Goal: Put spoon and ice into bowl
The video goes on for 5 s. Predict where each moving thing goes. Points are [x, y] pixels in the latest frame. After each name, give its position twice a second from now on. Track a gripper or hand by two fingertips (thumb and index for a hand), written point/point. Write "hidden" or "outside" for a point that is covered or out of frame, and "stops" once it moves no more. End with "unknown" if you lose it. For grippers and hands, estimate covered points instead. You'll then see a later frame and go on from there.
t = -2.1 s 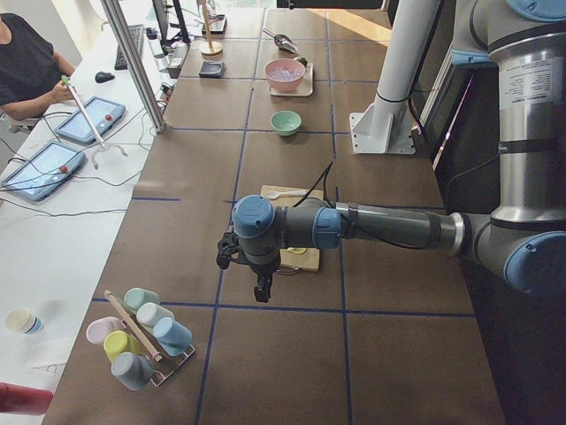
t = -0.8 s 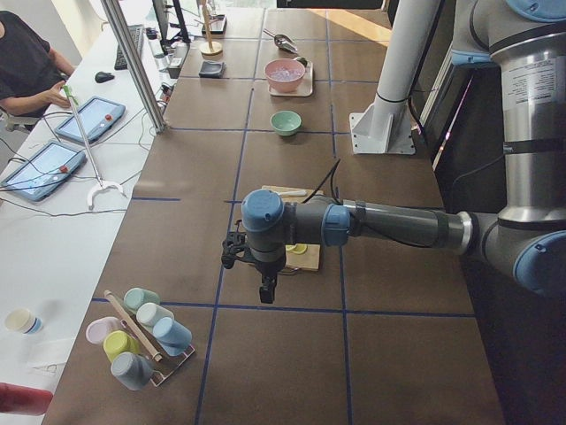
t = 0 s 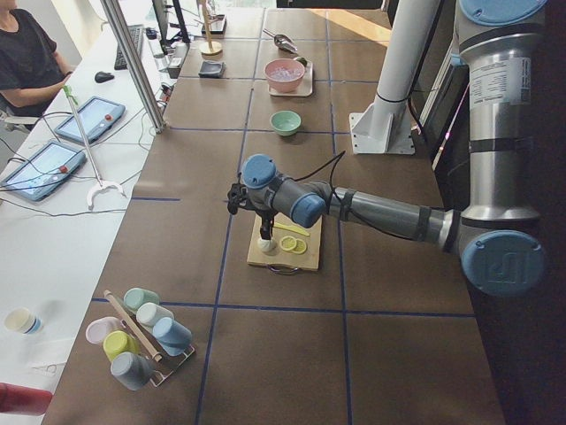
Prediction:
white plastic spoon: hidden [286, 194] [286, 194] [286, 194] [286, 194] [286, 194] [286, 192] [286, 175] [288, 160] [291, 144] [293, 129]
robot's left gripper: [270, 228]/[274, 203] [283, 200]/[282, 180] [289, 198]/[288, 179] [290, 201]/[290, 184] [290, 201]/[290, 186] [289, 201]/[289, 187] [289, 198]/[289, 193] [292, 185]/[292, 181] [290, 142]/[290, 139] [292, 123]/[292, 120] [295, 120]/[296, 117]

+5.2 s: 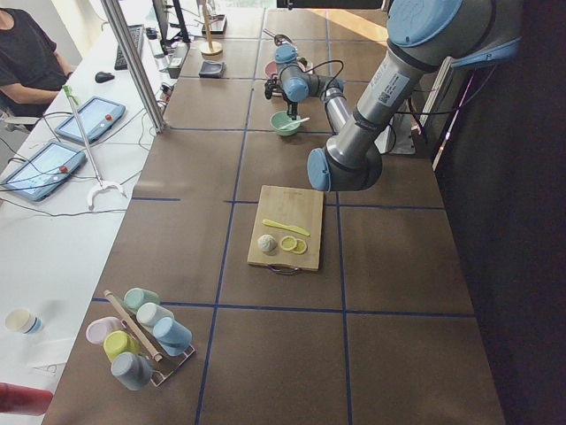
robot's left gripper: [295, 120]/[296, 116] [288, 119]/[290, 107] [283, 127]/[285, 114] [284, 135]/[285, 120] [284, 136]/[285, 121] [284, 136]/[285, 121] [284, 136]/[285, 120] [284, 136]/[285, 120] [284, 135]/[285, 120] [284, 134]/[285, 118] [279, 134]/[280, 117]
robot's right gripper: [293, 8]/[289, 3] [290, 15]/[288, 11] [282, 38]/[284, 33] [283, 65]/[286, 57] [287, 73]/[288, 64] [289, 76]/[290, 67] [288, 76]/[289, 69] [288, 76]/[289, 70] [287, 75]/[288, 72] [286, 73]/[287, 70] [286, 86]/[287, 84]

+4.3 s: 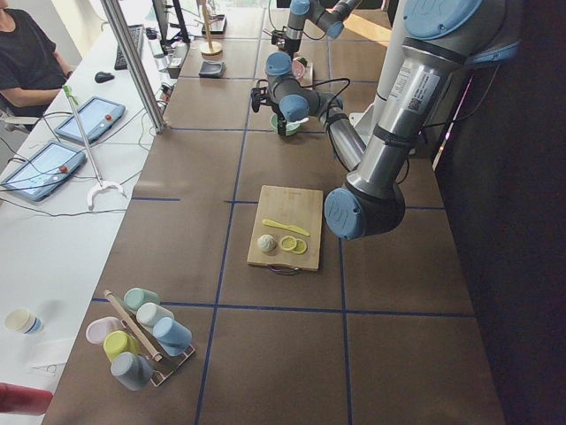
human hand (person's right) on the left: outside outside outside outside [97, 71]/[105, 66] [99, 72]/[108, 70] [102, 72]/[111, 74] stops
robot's left gripper: [284, 135]/[285, 120] [282, 133]/[283, 117] [273, 135]/[274, 117] [272, 136]/[273, 118] [272, 136]/[273, 118] [271, 137]/[272, 118] [260, 167]/[263, 145] [232, 237]/[243, 212] [224, 296]/[238, 267] [228, 303]/[241, 272] [239, 300]/[249, 270]
robot's right gripper: [287, 74]/[287, 71] [284, 78]/[285, 76] [286, 103]/[287, 101] [283, 112]/[285, 109] [285, 115]/[286, 112] [283, 110]/[288, 102] [274, 66]/[279, 61] [275, 30]/[277, 25] [283, 15]/[282, 9] [286, 8]/[284, 1] [292, 6]/outside

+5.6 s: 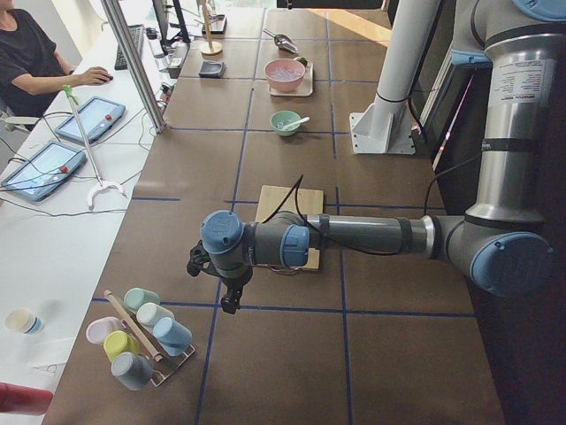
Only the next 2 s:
robot's left gripper: [237, 307]/[249, 276] [241, 312]/[254, 282] [251, 307]/[259, 276] stops

